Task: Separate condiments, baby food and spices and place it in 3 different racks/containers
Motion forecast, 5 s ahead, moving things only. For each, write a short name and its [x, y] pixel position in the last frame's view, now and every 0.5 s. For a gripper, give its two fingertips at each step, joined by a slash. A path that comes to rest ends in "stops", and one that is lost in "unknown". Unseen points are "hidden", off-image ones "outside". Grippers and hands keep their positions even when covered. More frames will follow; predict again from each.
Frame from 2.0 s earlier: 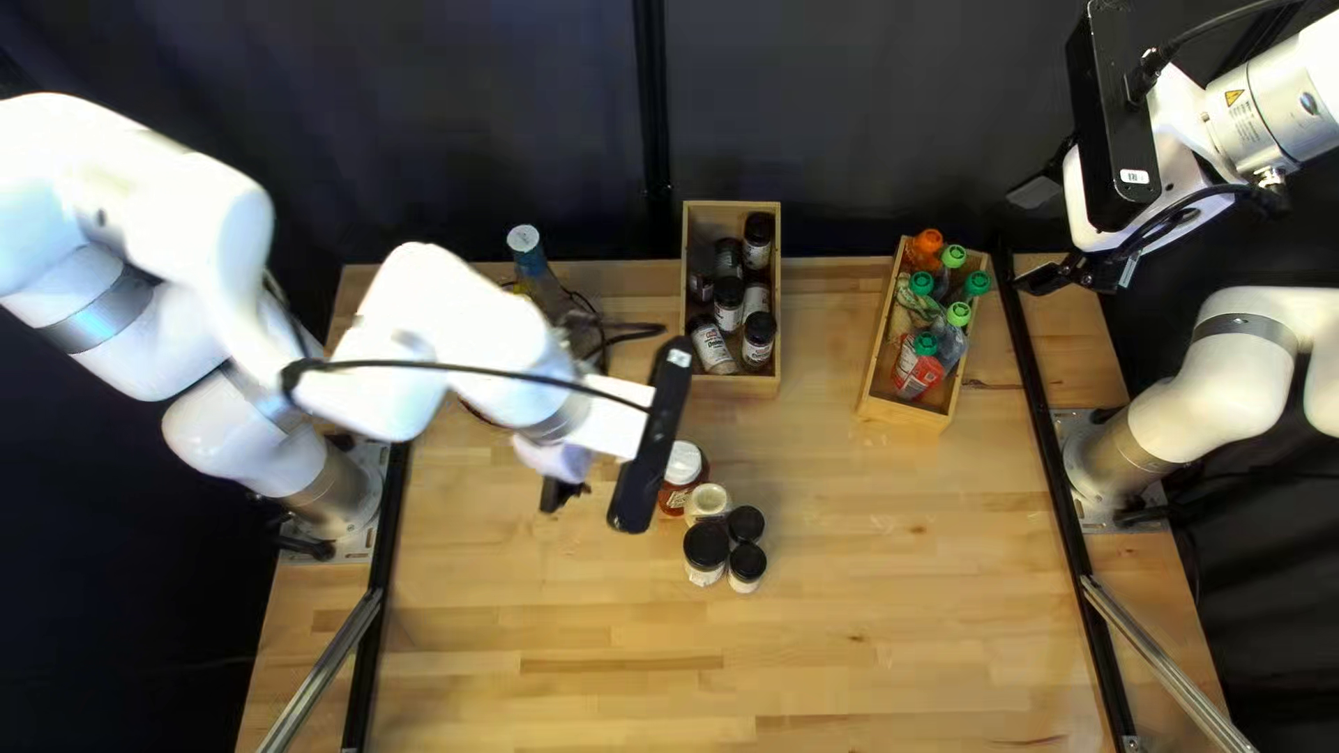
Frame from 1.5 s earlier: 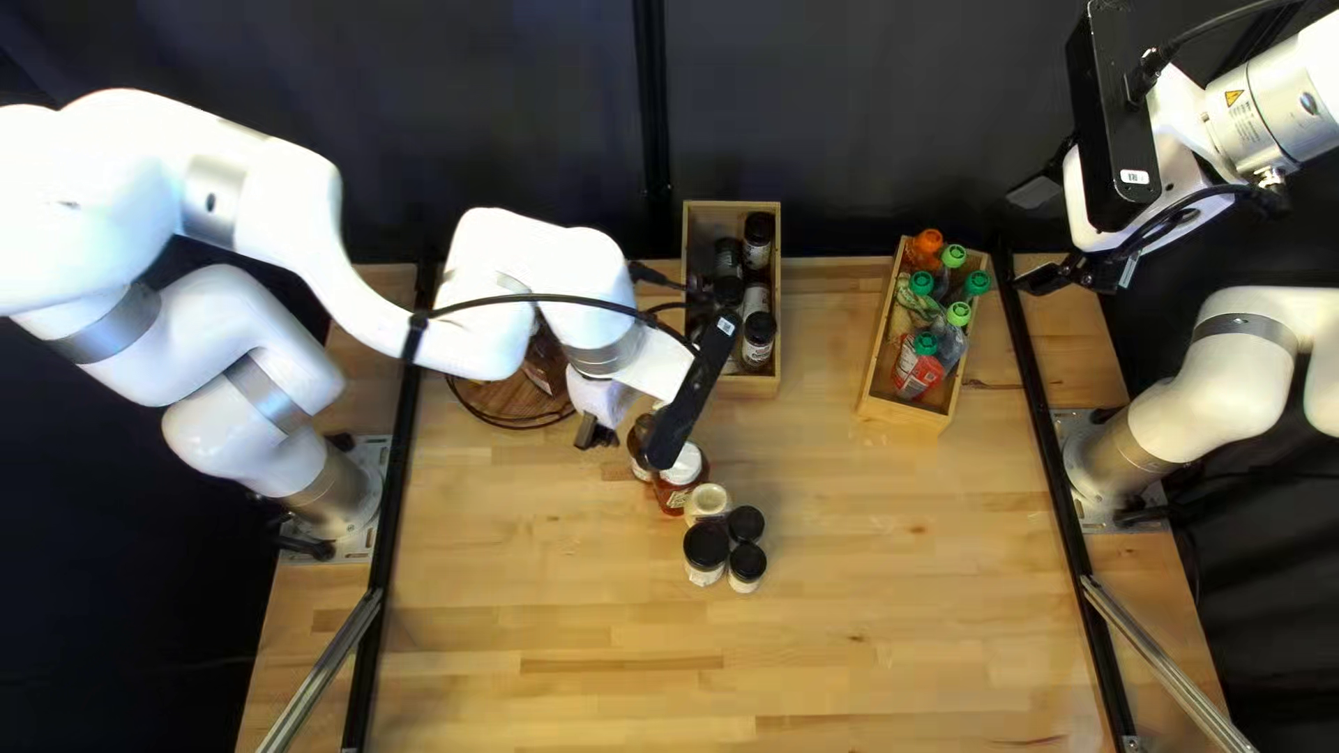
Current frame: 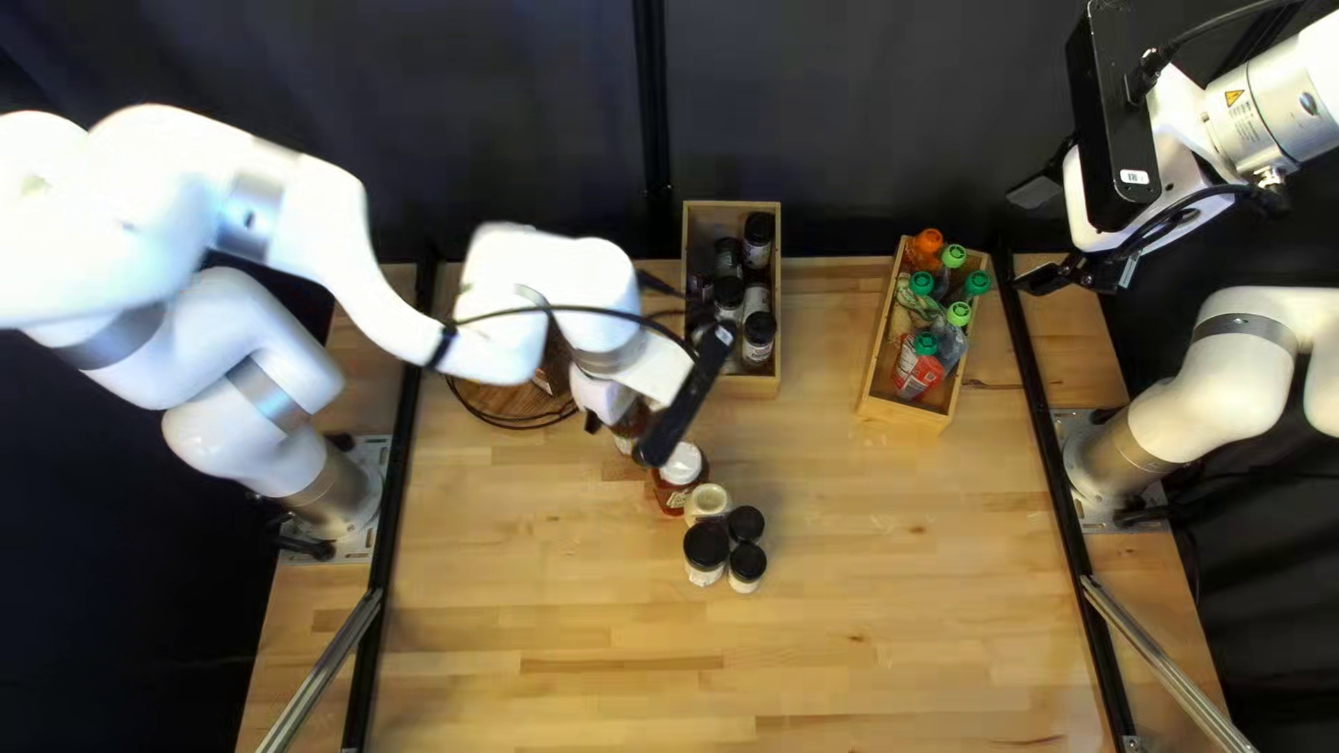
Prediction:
amber honey bottle: [630, 420] [598, 354] [578, 318] [576, 329] [577, 337] [575, 338] [573, 337] hidden hidden [573, 337] hidden
red ketchup bottle with white cap: [678, 479] [678, 479] [678, 479] [678, 479] [678, 479] [678, 479] [678, 479] [678, 479] [678, 479] [678, 479] [641, 473]
left gripper: [607, 423]/[644, 400] [581, 354]/[612, 327] [565, 318]/[590, 287] [563, 331]/[588, 298] [563, 339]/[589, 306] [558, 368]/[601, 303] [576, 415]/[629, 351] [612, 489]/[692, 442] [625, 499]/[706, 453] [640, 498]/[697, 462] [611, 478]/[662, 447]

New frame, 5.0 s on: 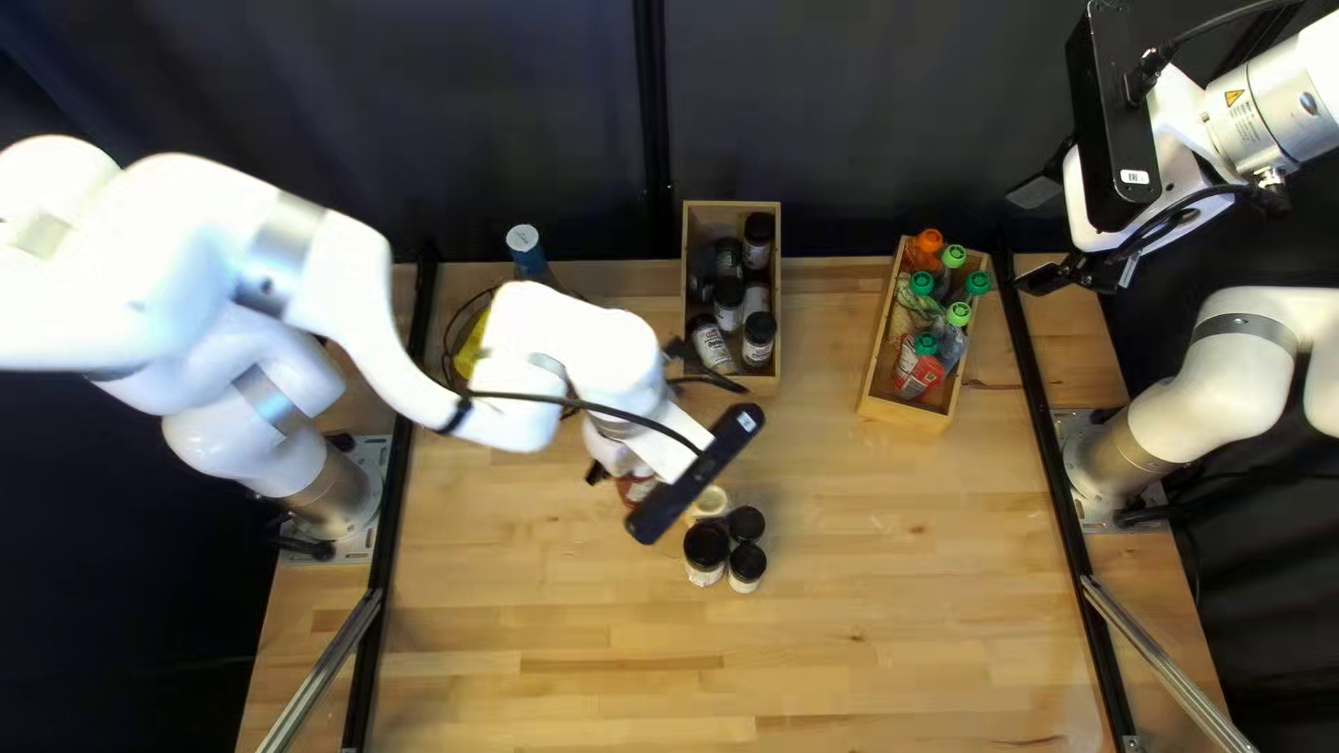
red ketchup bottle with white cap: [638, 473] [535, 444] [524, 413] [513, 383] stops
left gripper: [609, 477]/[659, 446] [509, 461]/[549, 428] [517, 432]/[523, 397] [525, 403]/[497, 366] [534, 385]/[493, 351] [536, 377]/[494, 343] [540, 380]/[493, 343] [561, 401]/[496, 344] [614, 461]/[570, 392] [667, 521]/[644, 440] [701, 551]/[692, 469]

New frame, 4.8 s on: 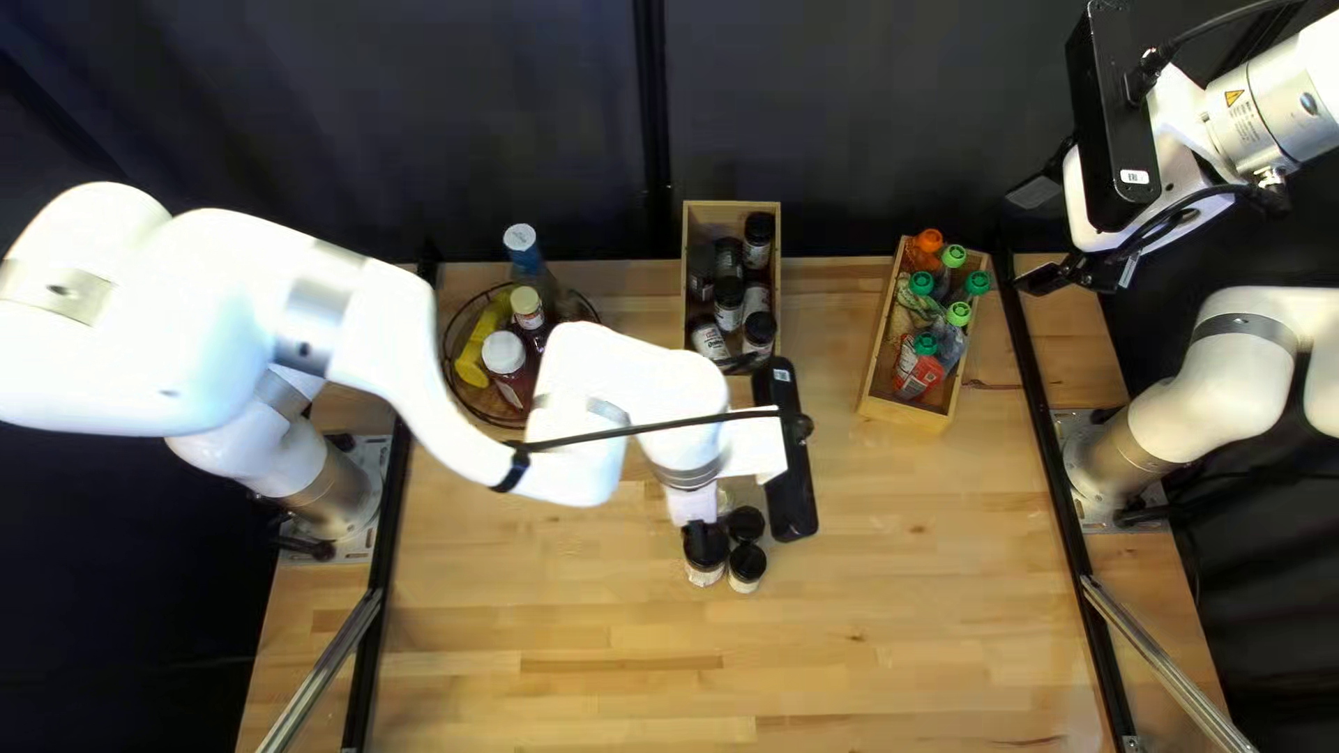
mayonnaise squeeze bottle: [707, 510] [707, 510] [707, 510] [707, 510] [707, 510] hidden hidden hidden hidden hidden [573, 381]
left gripper: [699, 556]/[688, 469] [705, 543]/[698, 471] [709, 531]/[705, 476] [707, 525]/[705, 487] [698, 514]/[696, 477] [662, 476]/[656, 437] [613, 419]/[595, 385] [594, 390]/[571, 361] [591, 384]/[568, 355] [589, 381]/[566, 352] [592, 380]/[559, 340]

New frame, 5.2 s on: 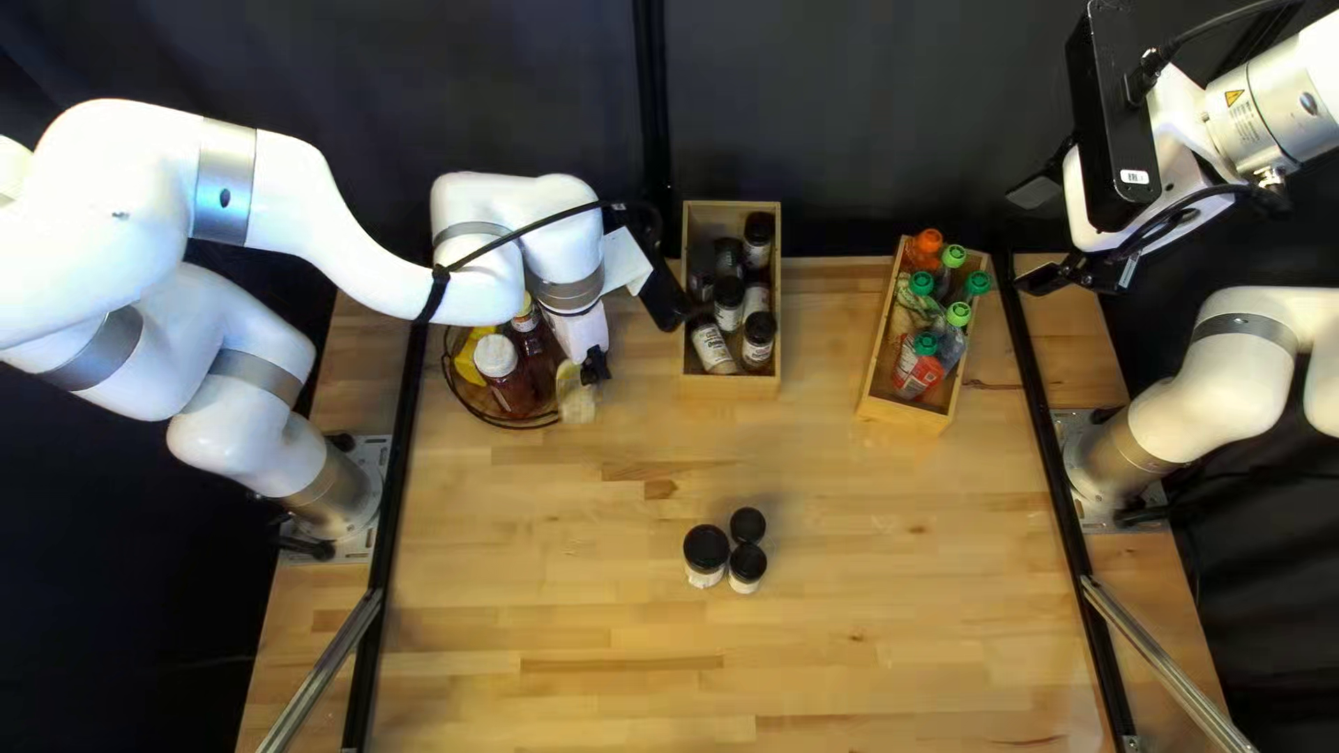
mayonnaise squeeze bottle: [575, 393] [599, 504] [592, 550] hidden hidden hidden hidden hidden hidden hidden [669, 441]
left gripper: [598, 381]/[550, 328] [598, 411]/[556, 352] [556, 542]/[569, 458] [563, 640]/[594, 550] [593, 644]/[621, 556] [600, 624]/[626, 543] [595, 596]/[615, 530] [591, 567]/[605, 516] [579, 527]/[588, 482] [558, 470]/[563, 417] [537, 413]/[538, 351]

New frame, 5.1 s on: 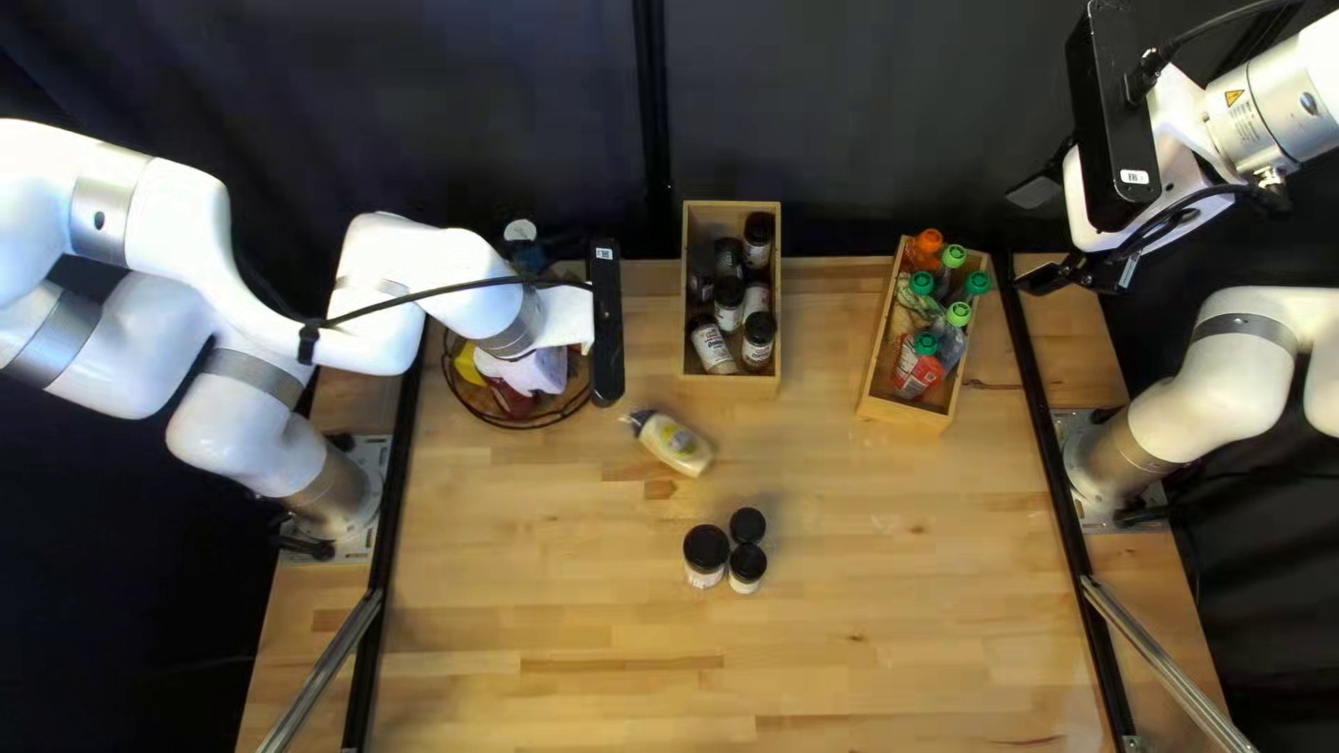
large black-lidded spice jar: [705, 554] [705, 554] [705, 554] hidden hidden [705, 554] [711, 468] [719, 360] [727, 271] [736, 210] [731, 212]
left gripper: [533, 404]/[533, 341] [568, 442]/[572, 369] [634, 531]/[646, 446] [705, 620]/[699, 529] [720, 628]/[706, 538] [715, 607]/[705, 552] [723, 499]/[706, 461] [735, 370]/[708, 341] [746, 267]/[712, 245] [755, 201]/[719, 182] [750, 206]/[715, 187]

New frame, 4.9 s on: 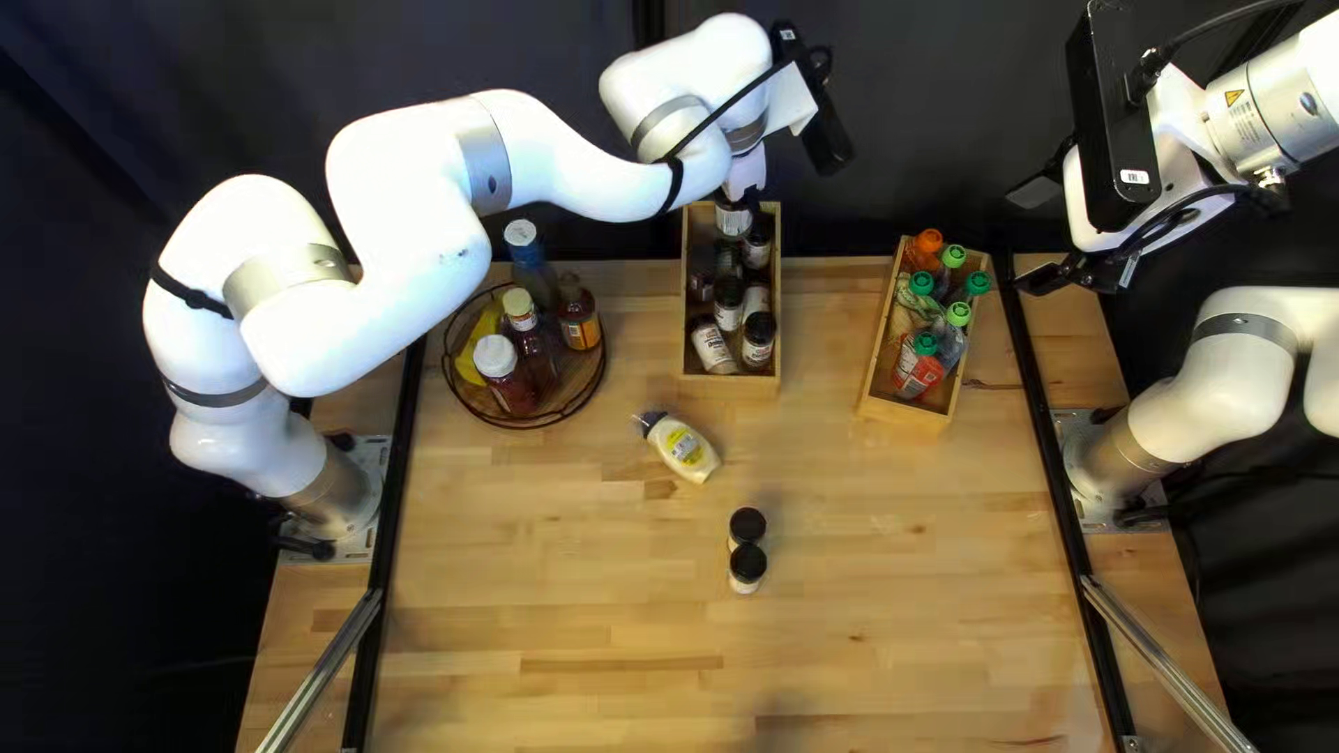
large black-lidded spice jar: [732, 211] [726, 217] [730, 238] [741, 242] [753, 245] stops
small black-lidded spice jar: [745, 531] [745, 531] [745, 531] [745, 531] [745, 531] [745, 531] [745, 531] [745, 531] [733, 517] [687, 369] [705, 326]
left gripper: [751, 205]/[716, 186] [745, 211]/[710, 192] [755, 224]/[695, 188] [722, 321]/[692, 267] [689, 419]/[689, 345] [676, 487]/[715, 419] [678, 536]/[761, 491] [686, 542]/[775, 505] [701, 523]/[748, 499] [660, 371]/[699, 348] [680, 328]/[716, 305]

